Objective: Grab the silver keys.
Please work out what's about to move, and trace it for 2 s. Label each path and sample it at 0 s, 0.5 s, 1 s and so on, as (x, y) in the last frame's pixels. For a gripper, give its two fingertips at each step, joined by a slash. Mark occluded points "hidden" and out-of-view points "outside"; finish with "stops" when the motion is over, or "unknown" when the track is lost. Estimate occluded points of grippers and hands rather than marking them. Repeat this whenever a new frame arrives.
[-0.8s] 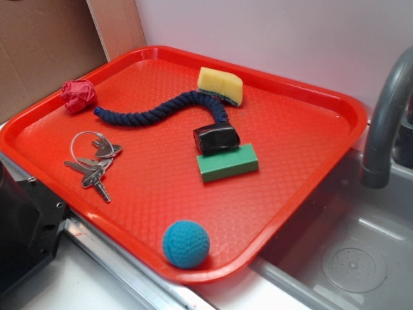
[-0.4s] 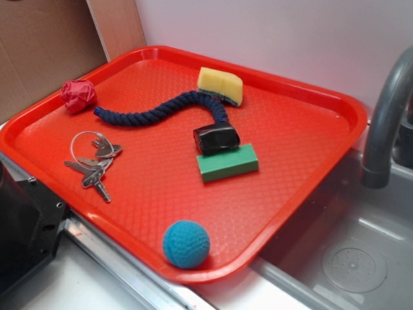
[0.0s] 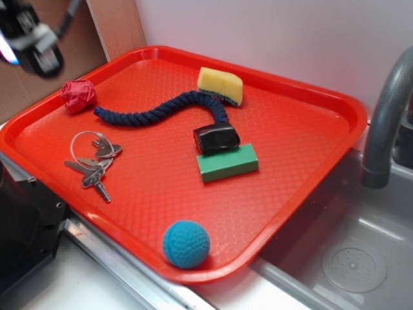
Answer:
silver keys on a wire ring: (94, 163) (94, 163) (94, 163) (94, 164) (86, 121)
robot's right gripper: (29, 71)/(61, 79) (71, 122)/(104, 130) (83, 149)/(111, 157) (93, 154)/(105, 158) (86, 99)/(94, 104)

